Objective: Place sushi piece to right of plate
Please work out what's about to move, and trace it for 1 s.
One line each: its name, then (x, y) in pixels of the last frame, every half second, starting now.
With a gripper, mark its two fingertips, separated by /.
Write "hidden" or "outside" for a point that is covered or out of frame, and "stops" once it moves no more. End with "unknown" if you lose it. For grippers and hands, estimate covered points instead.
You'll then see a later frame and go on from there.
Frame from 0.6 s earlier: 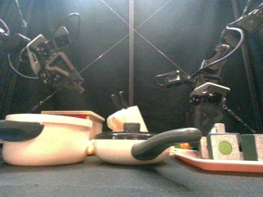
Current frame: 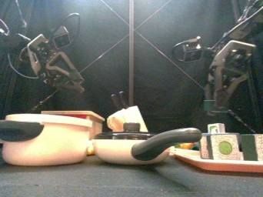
right gripper: (209, 109)/(211, 114) (246, 131)/(244, 131) (252, 146)/(247, 144)

